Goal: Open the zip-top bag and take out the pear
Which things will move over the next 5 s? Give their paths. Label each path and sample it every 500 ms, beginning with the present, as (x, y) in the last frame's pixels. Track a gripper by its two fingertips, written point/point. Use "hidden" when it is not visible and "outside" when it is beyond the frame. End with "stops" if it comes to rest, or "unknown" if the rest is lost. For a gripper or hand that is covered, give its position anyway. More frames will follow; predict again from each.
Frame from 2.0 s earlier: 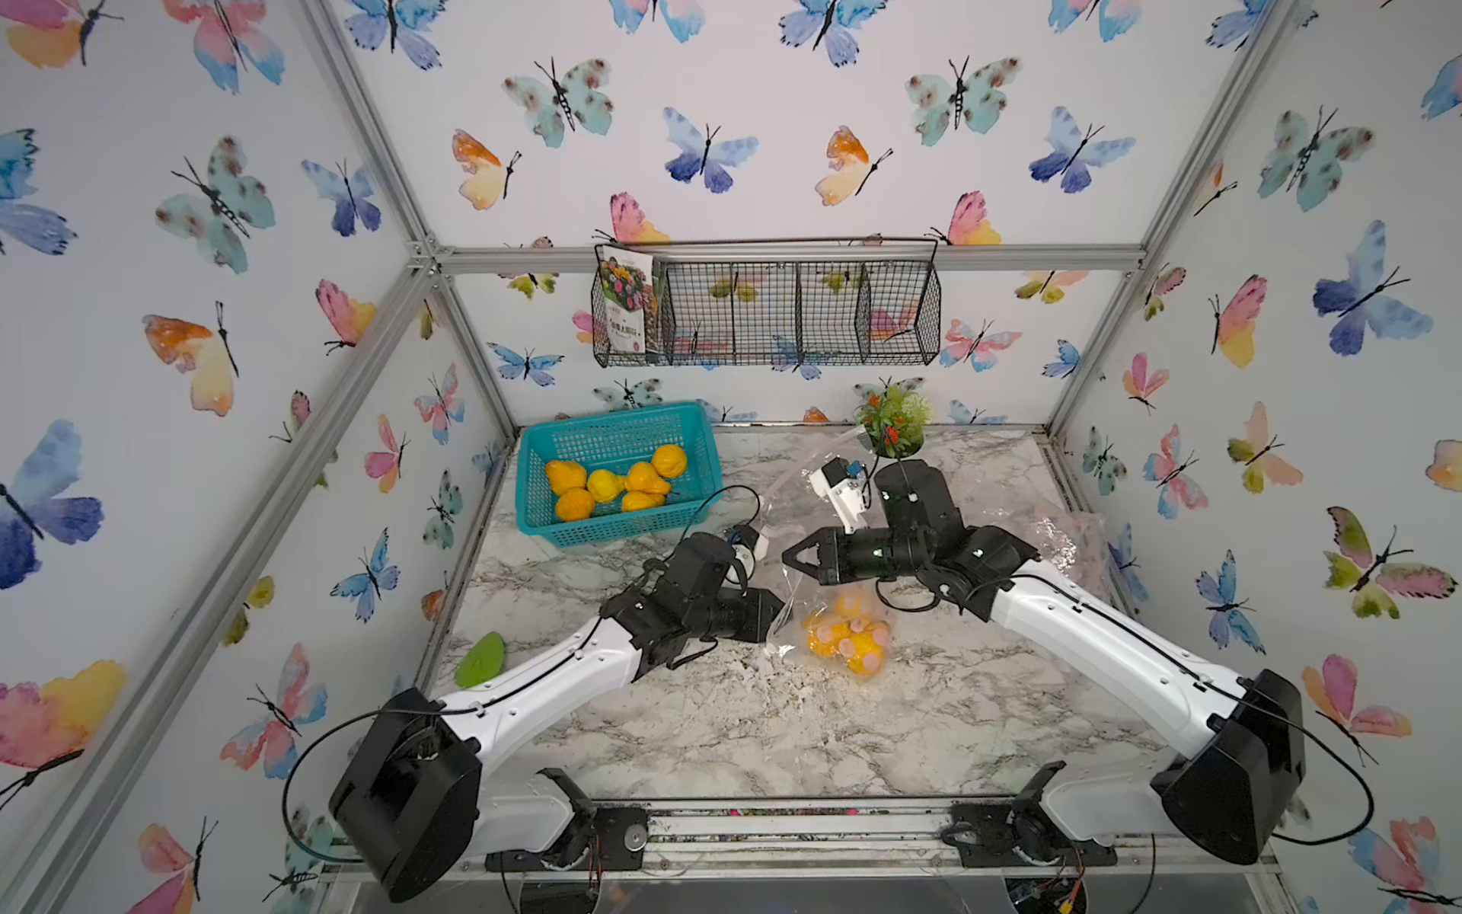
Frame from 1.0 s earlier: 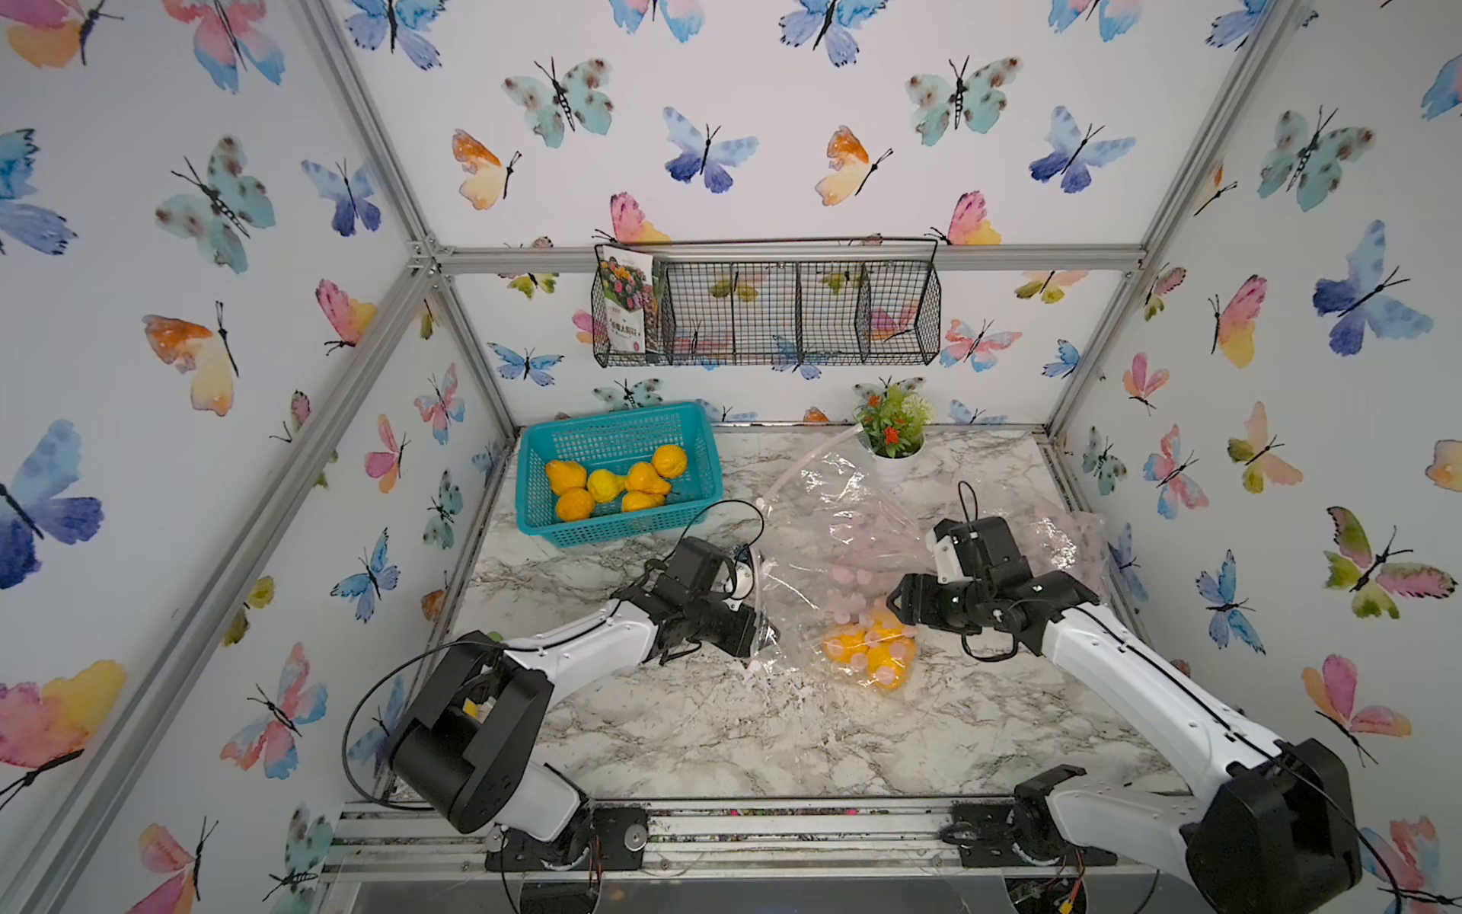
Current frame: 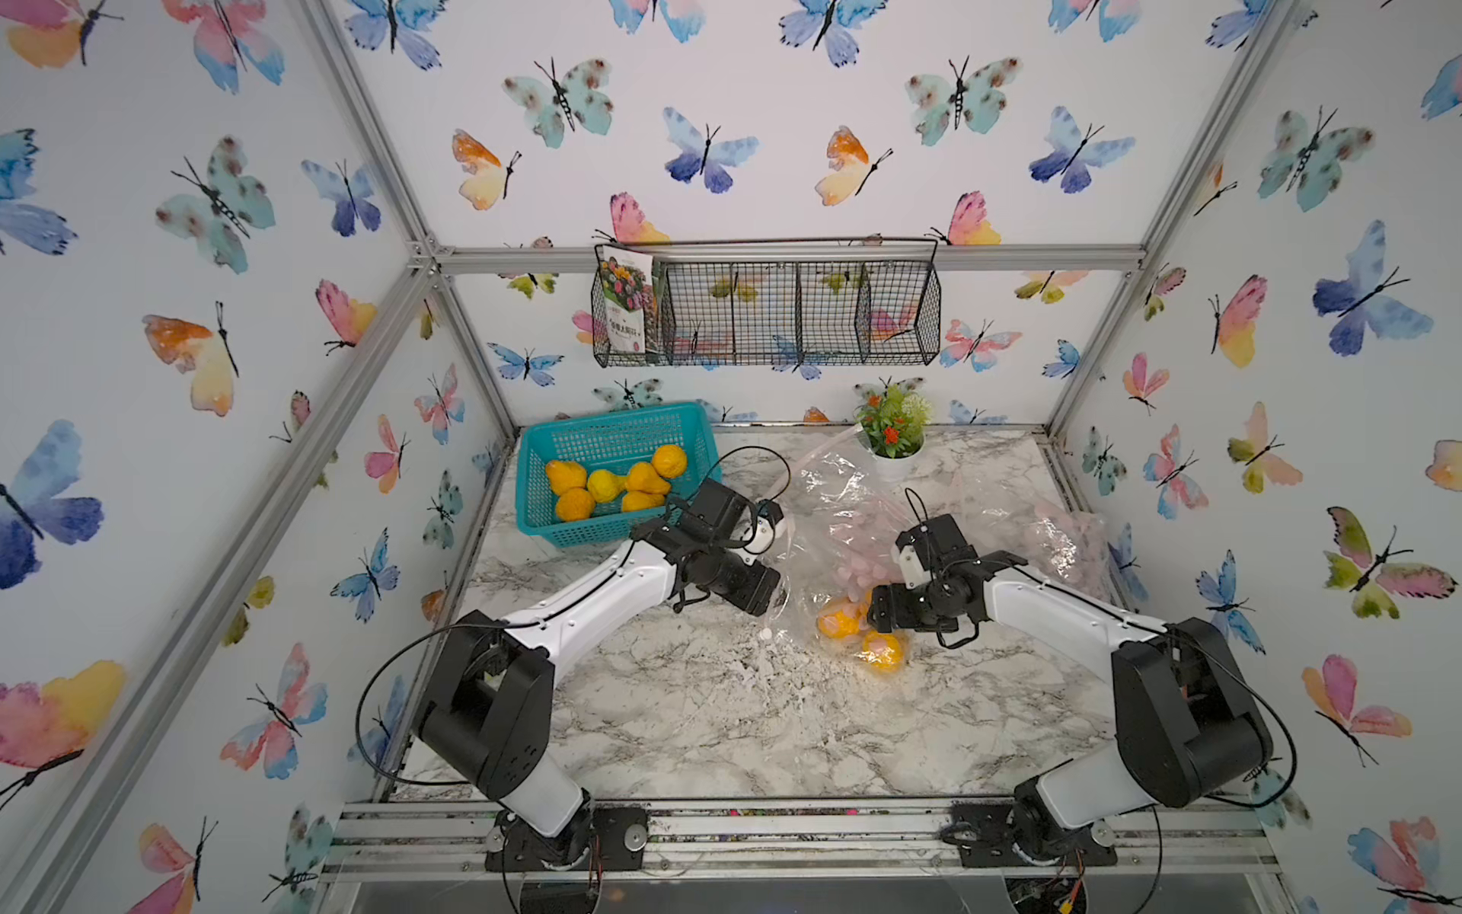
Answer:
yellow pear: (838, 622) (831, 615) (829, 615) (829, 613) (830, 605) (834, 601) (830, 604) (803, 612) (797, 616) (793, 619) (783, 623)
yellow pear: (875, 608) (870, 608) (868, 606) (868, 604) (866, 595) (866, 590) (866, 595) (850, 599) (843, 601) hidden hidden
yellow pear: (880, 651) (873, 647) (870, 644) (869, 641) (876, 631) (880, 622) (878, 623) (864, 630) (859, 636) stops
crumpled empty clear plastic bag: (831, 482) (827, 478) (825, 477) (824, 475) (819, 473) (813, 473) stops
left gripper: (783, 594)/(779, 601) (777, 576)/(772, 583) (772, 574)/(768, 581) (802, 586)/(797, 592) (785, 623)/(781, 630) (765, 647)/(763, 654) (766, 643)/(764, 650) (772, 615)/(770, 623) (792, 616)/(784, 636) (811, 614)/(794, 646) (808, 606)/(787, 640)
right gripper: (866, 608)/(870, 619) (859, 606)/(863, 617) (857, 603)/(862, 615) (848, 603)/(852, 614) (850, 594)/(855, 610) (864, 568)/(870, 597) (851, 564)/(854, 589) (827, 577)/(833, 602) (817, 585)/(824, 609) stops

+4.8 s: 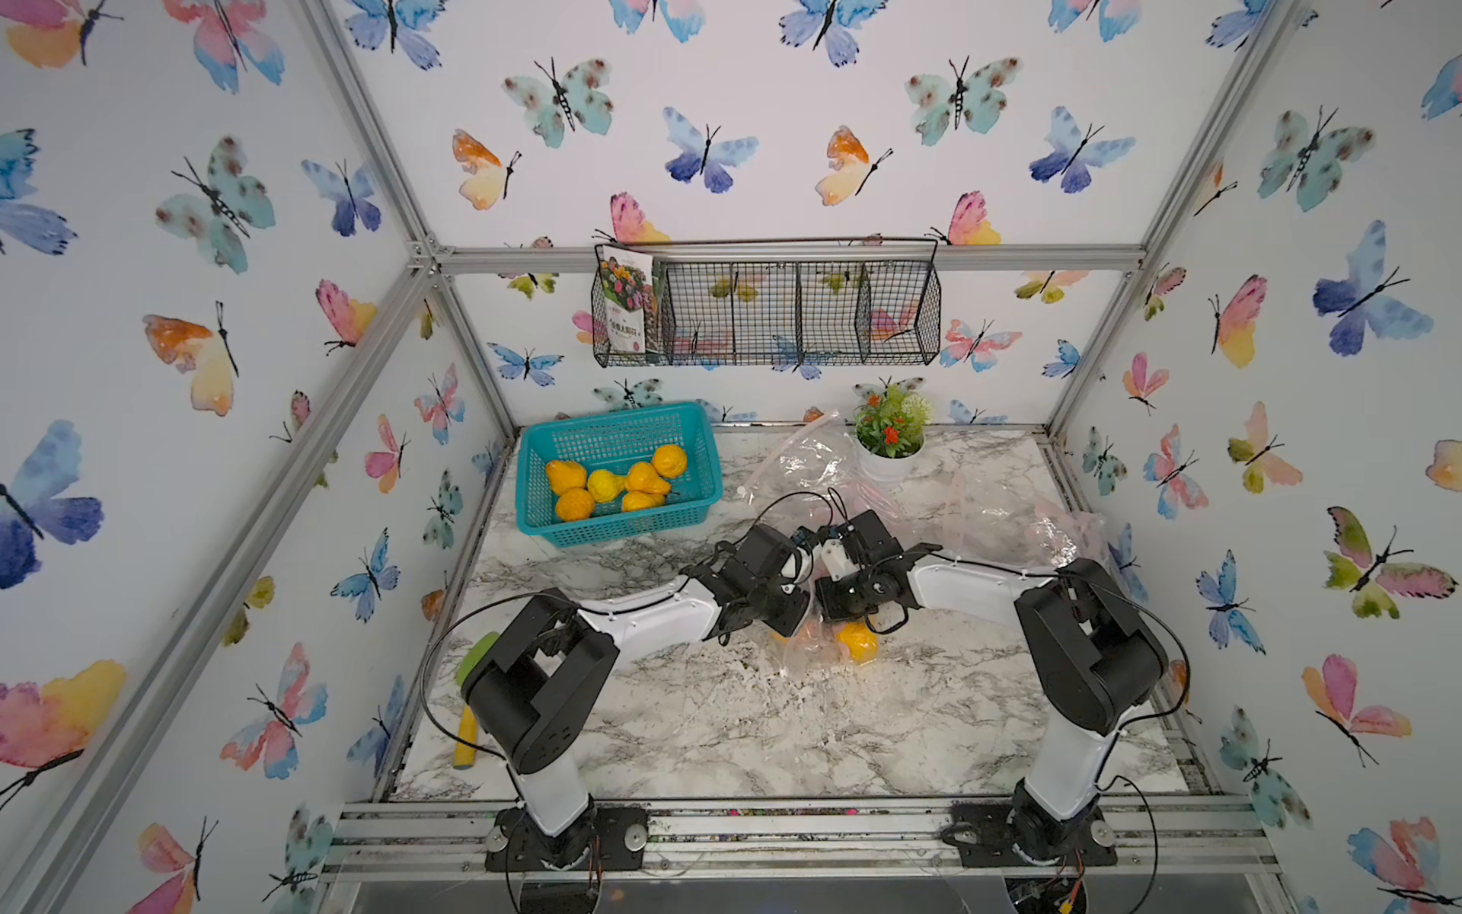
yellow pear: (786, 622) (779, 626) (723, 612) (668, 558) (660, 493) (670, 476) (684, 490) stops
left gripper: (811, 603)/(790, 638) (802, 610)/(782, 644) (741, 592)/(726, 629) (680, 535)/(668, 576) (675, 476)/(665, 508) (685, 462)/(677, 488) (694, 469)/(686, 497) (698, 479)/(688, 511) (719, 528)/(707, 559) (741, 577)/(725, 607) (736, 583)/(729, 610)
right gripper: (816, 590)/(822, 615) (818, 592)/(822, 617) (829, 590)/(833, 616) (832, 590)/(839, 615) (825, 561)/(840, 584) (829, 551)/(847, 575) (840, 559)/(857, 585) (852, 565)/(867, 590) (870, 573)/(881, 596) (887, 581)/(895, 602) (895, 583)/(901, 602)

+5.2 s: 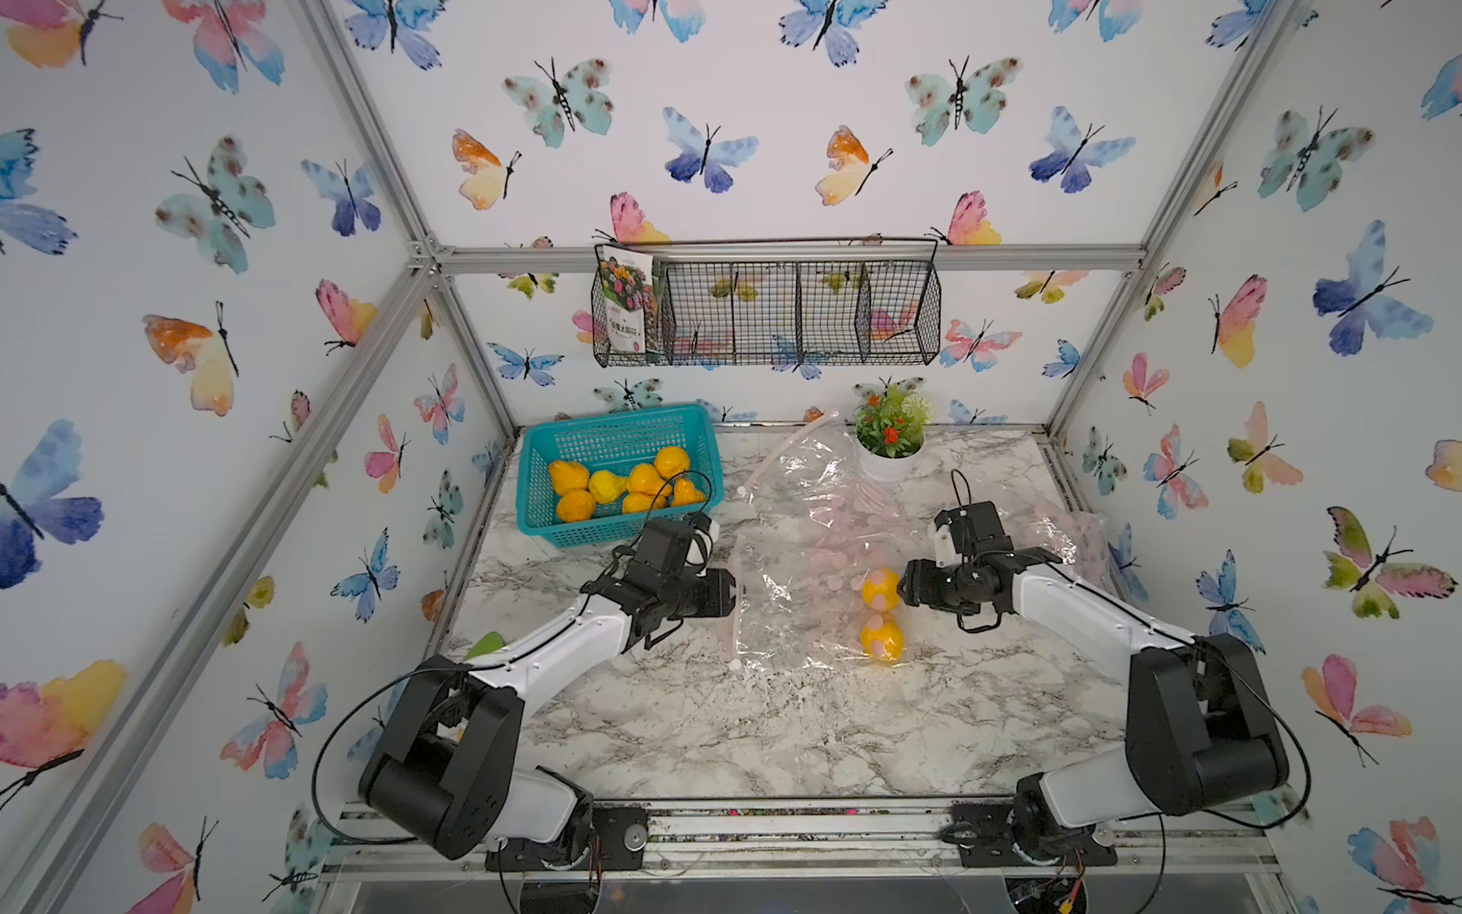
yellow pear: (882, 590) (868, 580) (859, 586) (850, 590) (840, 593) (828, 594) (819, 594) (800, 590) stops
left gripper: (738, 583)/(736, 608) (772, 594)/(770, 603) (771, 609)/(769, 616) (767, 622)/(764, 629) (766, 620)/(763, 628) (767, 611)/(763, 620) (772, 613)/(768, 622) (776, 614)/(772, 626) (779, 604)/(772, 622) (772, 596)/(762, 624) (795, 596)/(787, 626)
right gripper: (898, 583)/(905, 601) (889, 590)/(893, 603) (877, 595)/(882, 608) (869, 581)/(873, 591) (861, 574)/(865, 583) (853, 572)/(858, 581) (837, 579)/(842, 590) (820, 586)/(825, 598) (813, 586)/(818, 595) (822, 558)/(826, 569) (812, 567)/(817, 576)

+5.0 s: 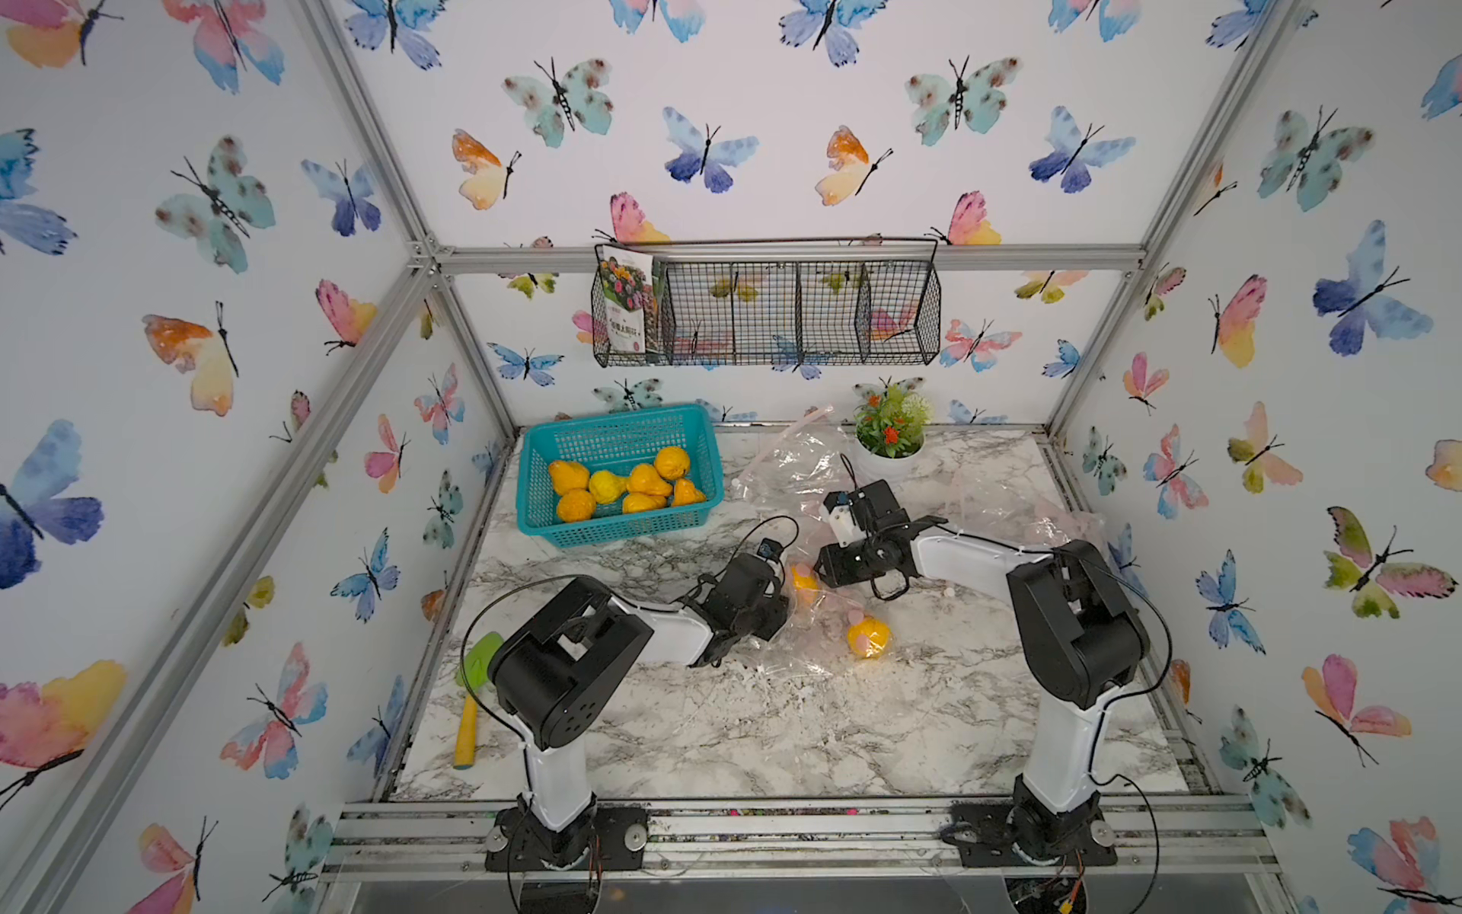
yellow pear: (802, 580) (800, 592) (788, 604) (774, 608) (779, 608) (783, 608) (782, 604) (736, 612) (646, 512) (592, 473) (600, 494)
yellow pear: (868, 638) (866, 626) (858, 638) (852, 642) (861, 658) (863, 656) (871, 650) (907, 642) stops
left gripper: (795, 596)/(786, 626) (797, 587)/(806, 619) (790, 588)/(803, 614) (777, 592)/(788, 619) (779, 594)/(795, 626) (783, 594)/(802, 626) (783, 590)/(804, 622) (738, 599)/(761, 626) (646, 498)/(667, 519) (601, 457)/(610, 478) (618, 465)/(623, 490)
right gripper: (813, 567)/(818, 576) (800, 569)/(806, 580) (804, 582)/(811, 595) (806, 592)/(813, 601) (827, 569)/(831, 576) (827, 583)/(831, 590) (859, 566)/(864, 574) (900, 562)/(905, 571) stops

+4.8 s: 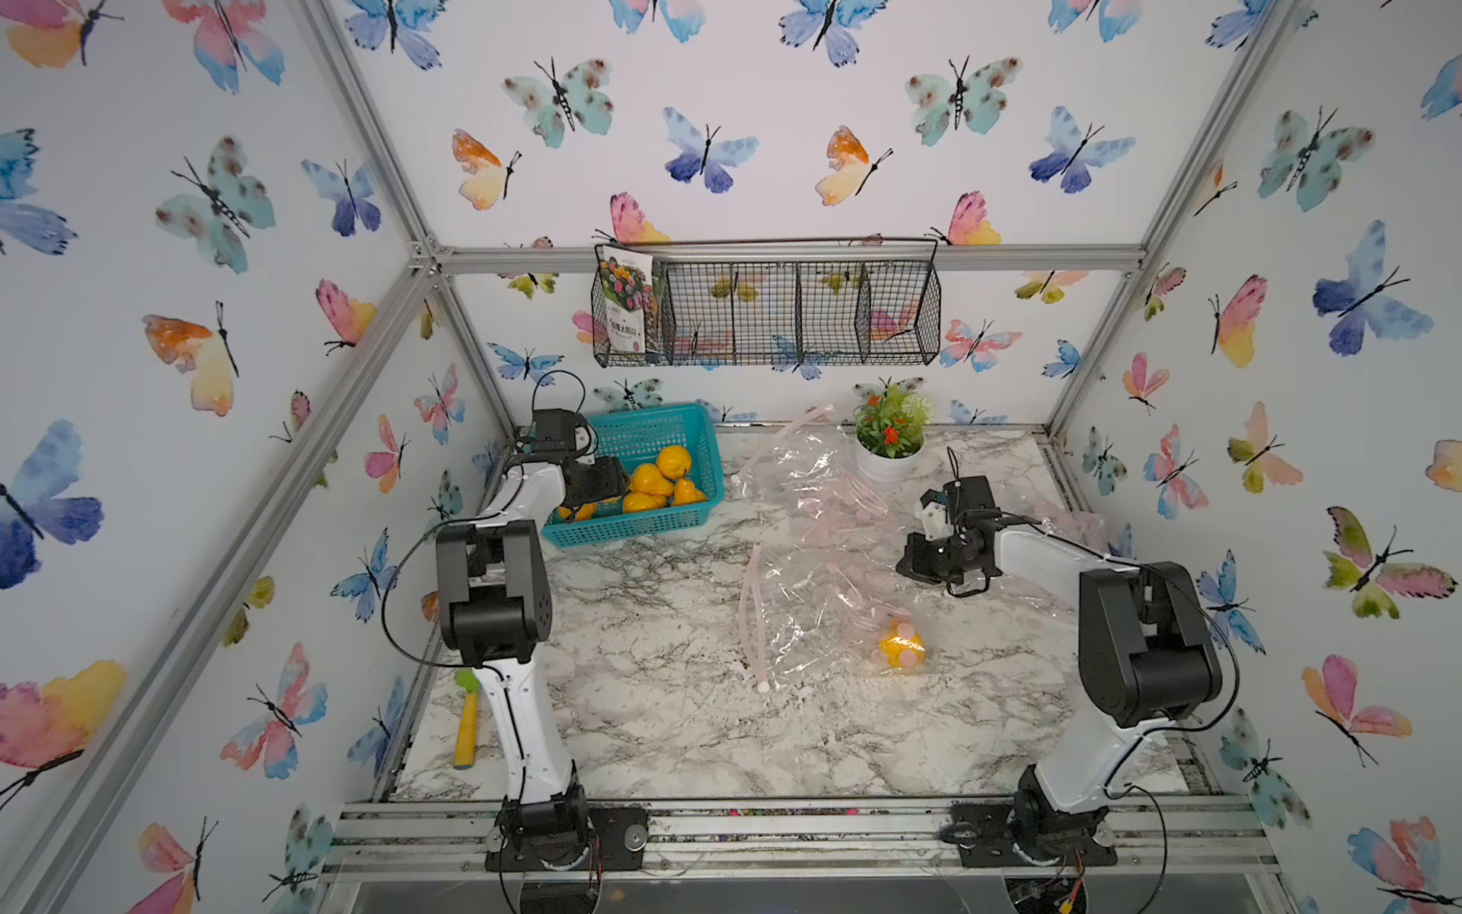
clear zip-top bag: (831, 612) (831, 615) (831, 615) (835, 627) (838, 639) (841, 651) (839, 656) (837, 660) (837, 657) (841, 642) (845, 642)
yellow pear: (900, 647) (900, 647) (898, 647) (897, 650) (896, 654) (895, 658) (888, 663) (880, 669) (871, 663) (861, 640) hidden
left gripper: (614, 466)/(621, 491) (624, 464)/(626, 489) (688, 553)/(690, 571) (717, 586)/(718, 602) (747, 620)/(746, 634) (777, 654)/(774, 665) (798, 658)/(796, 672) (819, 662)/(818, 679) (831, 658)/(830, 675) (831, 642)/(825, 656) (831, 648)/(824, 660)
right gripper: (895, 564)/(900, 574) (893, 564)/(898, 574) (891, 564)/(895, 574) (884, 564)/(891, 575) (877, 563)/(886, 577) (870, 562)/(882, 578) (875, 593)/(886, 610) (879, 624)/(891, 641) (877, 632)/(889, 650) (866, 608)/(877, 624) (848, 638)/(859, 651)

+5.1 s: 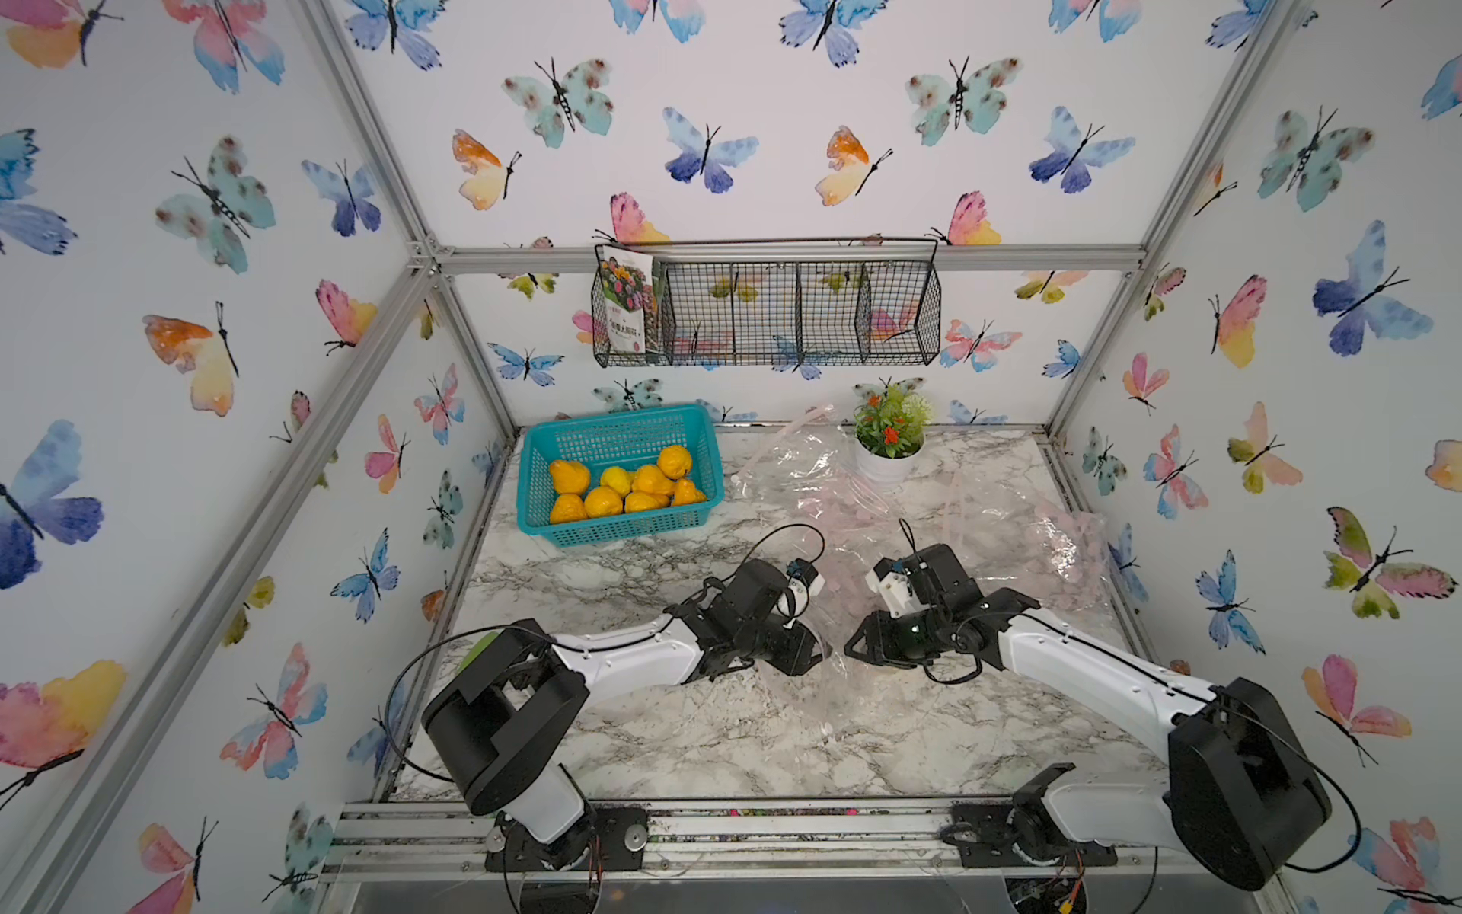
clear zip-top bag: (845, 642) (853, 629) (845, 626) (823, 626) (826, 625) (837, 625) (848, 624) (853, 626) (853, 626) (854, 612) (859, 614)
yellow pear: hidden (893, 619) (888, 636) (853, 649) (854, 643) (864, 632) (875, 622) (877, 625) (872, 621) (855, 596) (819, 599)
left gripper: (831, 649)/(825, 660) (826, 655)/(819, 666) (799, 654)/(794, 664) (785, 635)/(777, 652) (791, 635)/(782, 654) (801, 639)/(792, 661) (811, 644)/(802, 667) (816, 637)/(806, 665) (812, 643)/(803, 670) stops
right gripper: (843, 647)/(854, 658) (841, 599)/(847, 607) (844, 591)/(849, 600) (825, 595)/(830, 605) (822, 587)/(832, 599) (824, 574)/(841, 591) (827, 562)/(850, 583) (894, 618)/(922, 646) (905, 629)/(918, 643) (914, 578)/(920, 587) (927, 572)/(932, 583)

